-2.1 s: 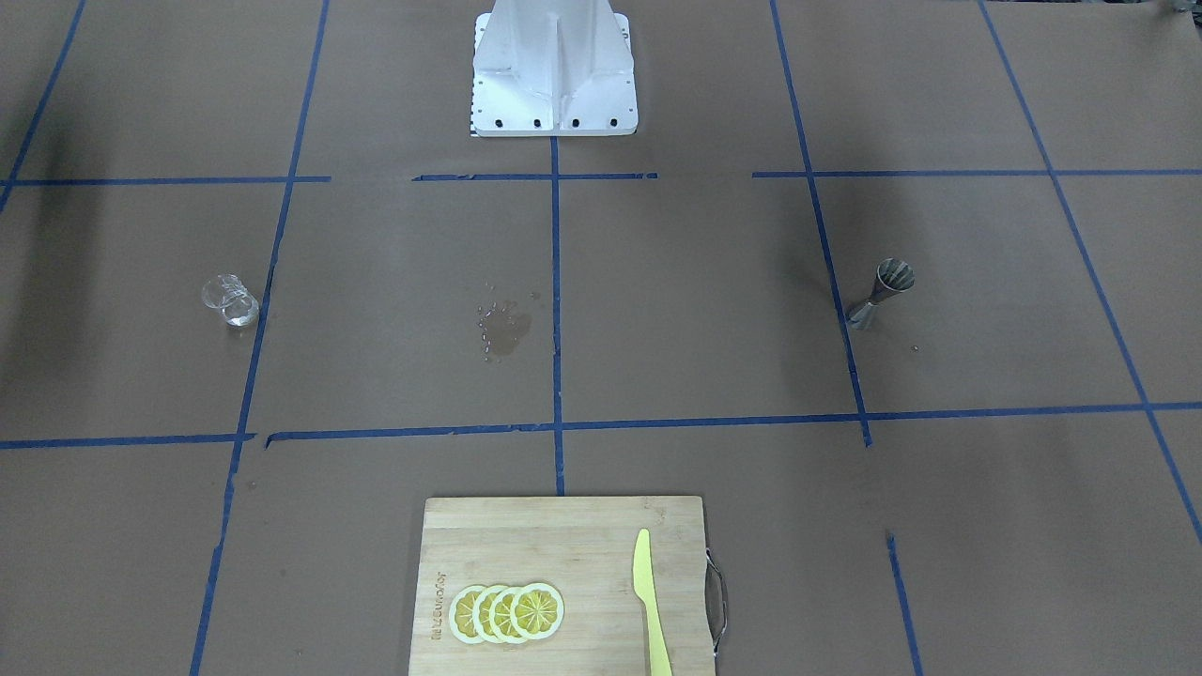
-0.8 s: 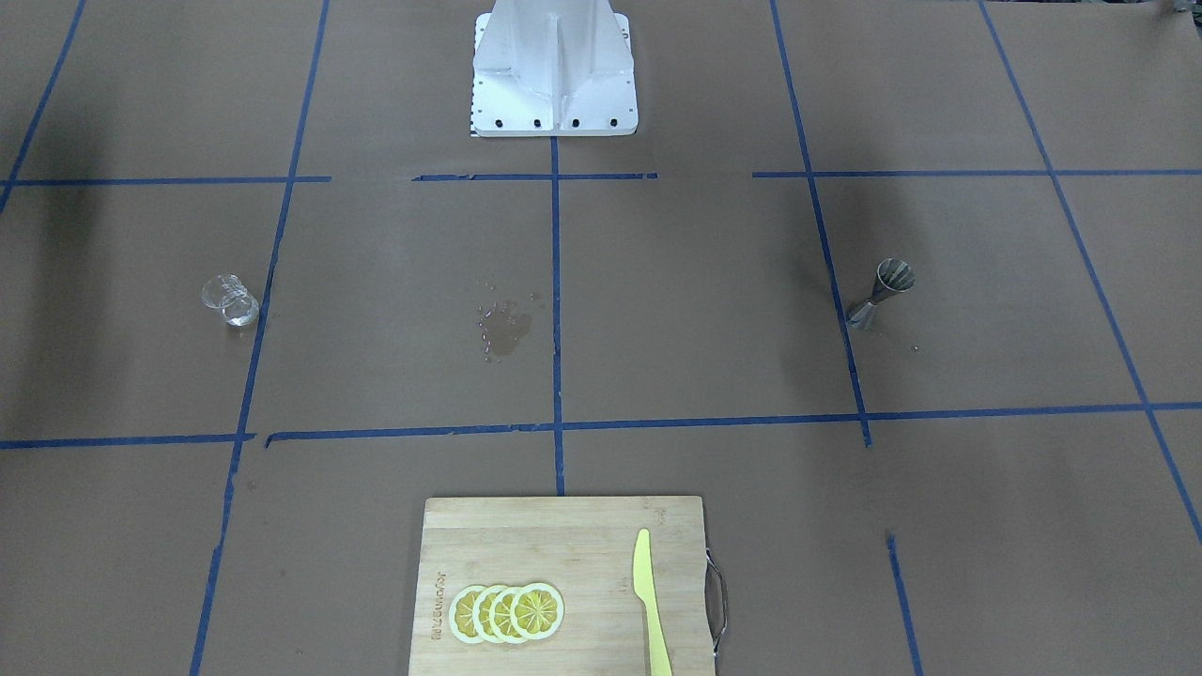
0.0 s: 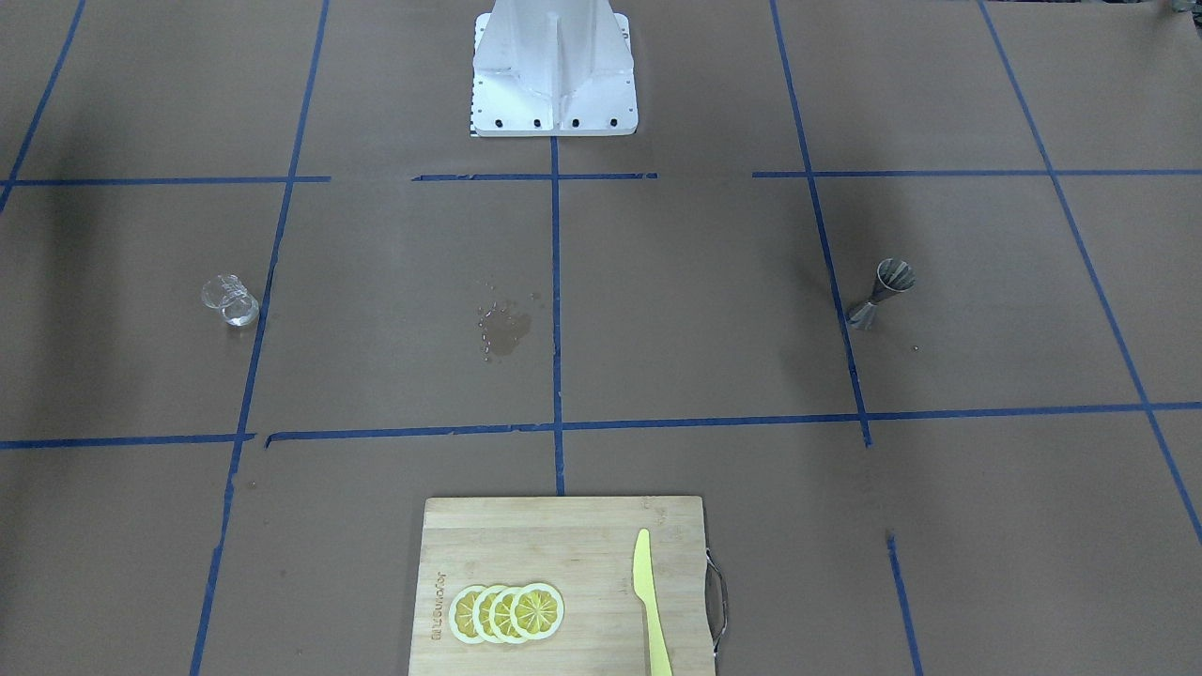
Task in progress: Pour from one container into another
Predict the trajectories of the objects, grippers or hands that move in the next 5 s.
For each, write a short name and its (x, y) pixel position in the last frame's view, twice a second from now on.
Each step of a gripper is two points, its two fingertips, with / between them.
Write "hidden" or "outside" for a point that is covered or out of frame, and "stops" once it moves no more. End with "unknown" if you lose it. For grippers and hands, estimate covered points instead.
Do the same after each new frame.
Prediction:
robot's left gripper: outside outside/(1160, 249) (1044, 310)/(973, 268) (981, 291)/(907, 263) (980, 270)/(904, 257) (987, 262)/(914, 258) (980, 266)/(910, 262) (957, 275)/(889, 272) (938, 283)/(871, 280) (927, 291)/(860, 288) (912, 303)/(847, 301)

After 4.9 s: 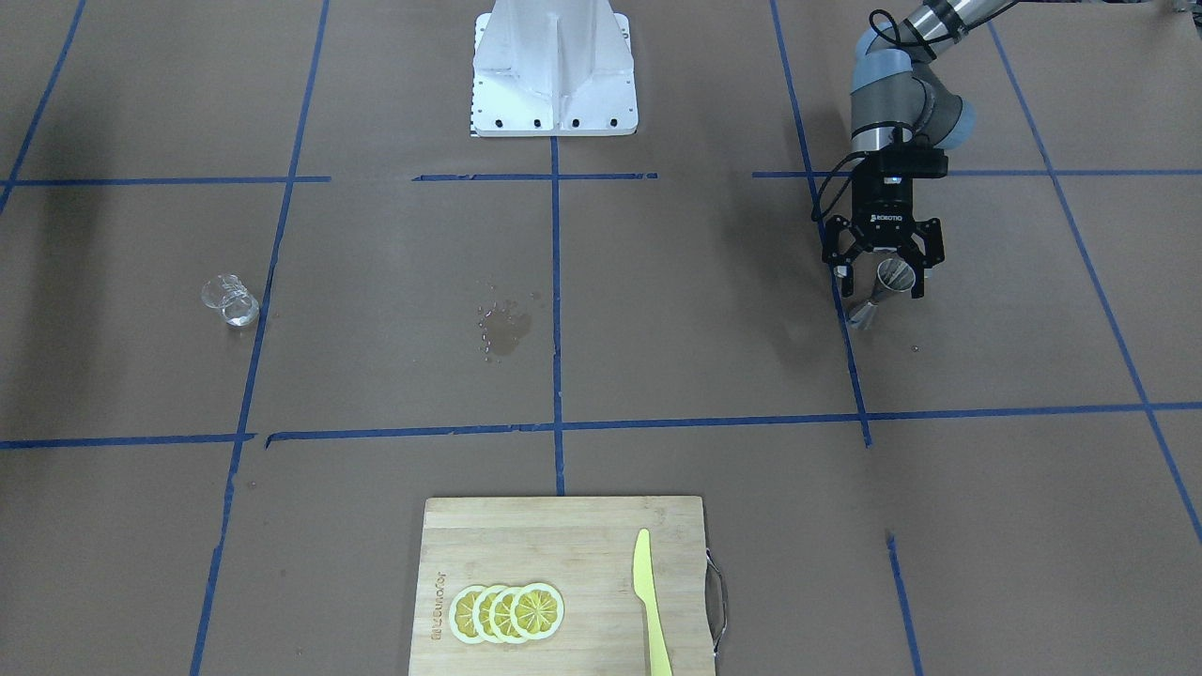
steel jigger: (881, 293) (881, 293) (881, 293) (881, 293) (881, 293) (881, 293) (881, 293) (878, 292) (861, 279) (840, 265) (787, 238)
robot's left gripper: (916, 300)/(851, 298) (909, 305)/(846, 303) (911, 307)/(852, 306) (902, 313)/(858, 311) (897, 313)/(860, 311) (894, 312)/(858, 310) (889, 312)/(860, 310) (880, 311)/(866, 310) (870, 302)/(856, 301) (843, 288)/(828, 285) (785, 266)/(771, 259)

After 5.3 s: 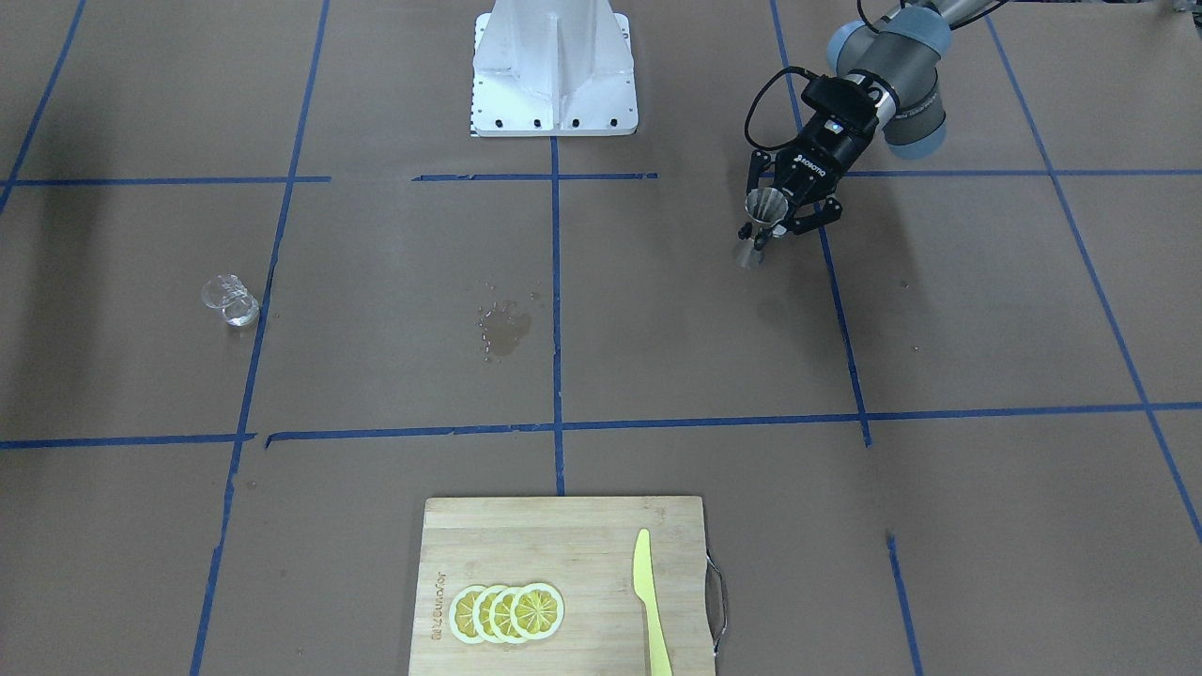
steel jigger: (759, 223) (709, 247) (659, 270) (611, 274) (565, 259) (532, 248) (534, 249) (537, 246) (542, 244) stops
robot's left gripper: (754, 248)/(741, 239) (693, 251)/(685, 241) (655, 295)/(651, 284) (597, 290)/(592, 277) (534, 268)/(531, 254) (526, 268)/(521, 255) (528, 267)/(523, 254) (530, 267)/(526, 254) (534, 265)/(529, 252) (540, 261)/(536, 248) (542, 260)/(537, 247)
robot's right gripper: outside outside outside outside outside outside outside (149, 241)/(65, 237) (248, 267)/(169, 260) (257, 290)/(182, 284) (238, 297)/(163, 289)

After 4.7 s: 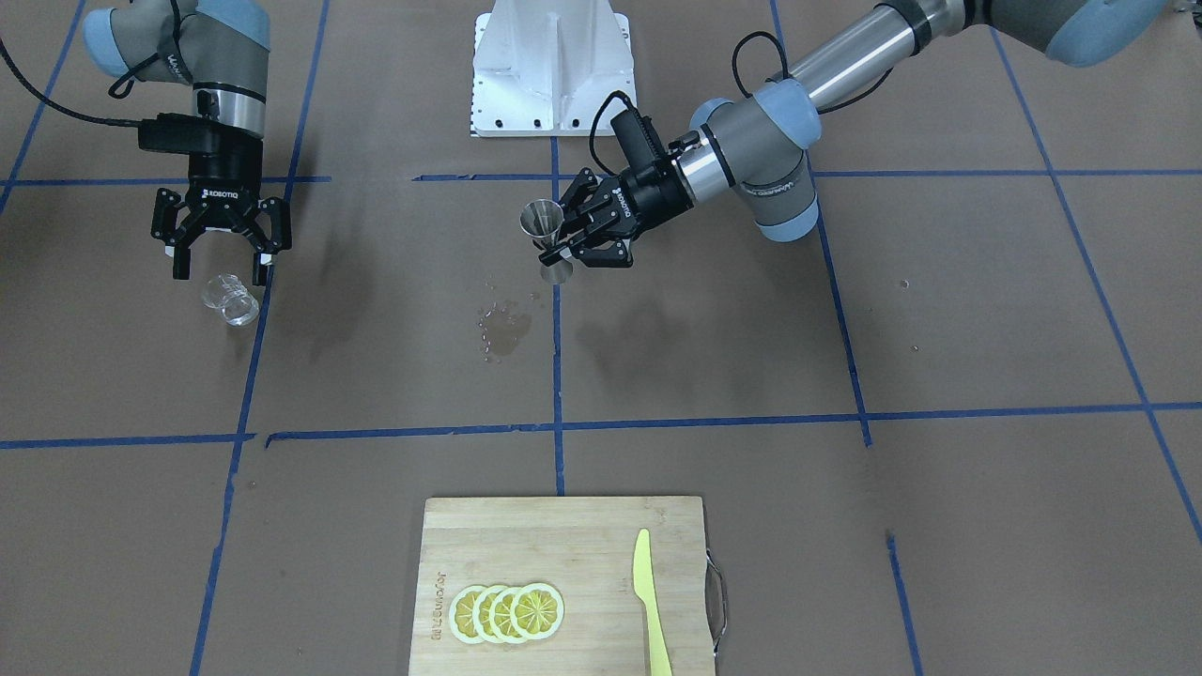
small clear glass cup: (231, 300) (231, 300) (231, 300) (231, 300) (231, 300) (231, 300) (233, 298) (236, 294) (240, 289) (271, 275) (302, 260)
robot's right gripper: (249, 292)/(174, 286) (239, 296)/(164, 289) (242, 297)/(169, 290) (252, 305)/(180, 298) (258, 311)/(186, 303) (258, 316)/(188, 308) (249, 322)/(192, 315) (244, 324)/(206, 320) (250, 318)/(210, 314) (269, 300)/(225, 296) (302, 292)/(255, 290)

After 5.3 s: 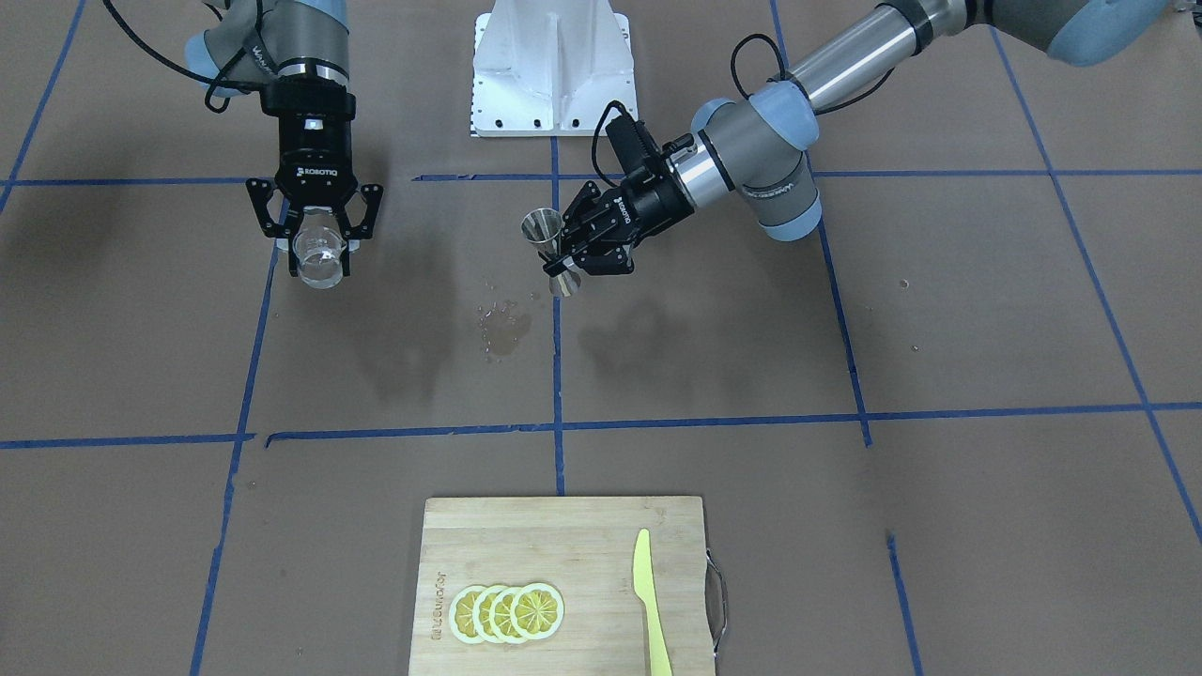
small clear glass cup: (319, 252) (378, 235) (415, 228) (449, 222) (464, 219) (470, 217) (476, 215) (481, 212) stops
robot's right gripper: (339, 280)/(292, 280) (403, 260)/(354, 261) (463, 248)/(415, 244) (484, 246)/(439, 238) (491, 246)/(450, 236) (496, 245)/(457, 234) (496, 242)/(459, 230) (507, 233)/(474, 219) (511, 232)/(483, 215) (505, 233)/(481, 215) (501, 234)/(480, 214)

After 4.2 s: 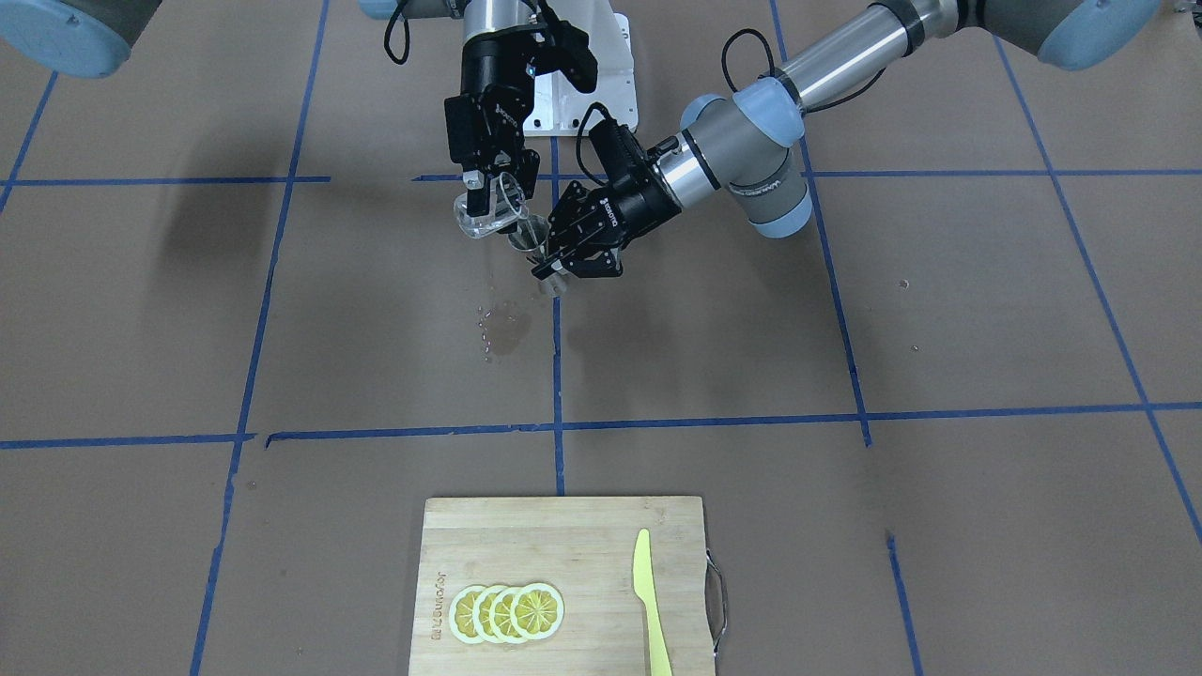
small clear glass cup: (488, 208) (487, 208) (486, 208) (484, 208) (483, 208) (483, 208) (484, 206) (484, 204) (482, 201) (480, 197) (456, 206)
robot's right gripper: (510, 232)/(483, 215) (503, 233)/(481, 214) (501, 234)/(480, 214) (500, 234)/(480, 214) (499, 233)/(480, 213) (497, 232)/(480, 210) (497, 231)/(482, 208) (499, 229)/(483, 207) (500, 221)/(481, 199) (504, 216)/(477, 196) (488, 227)/(449, 213)

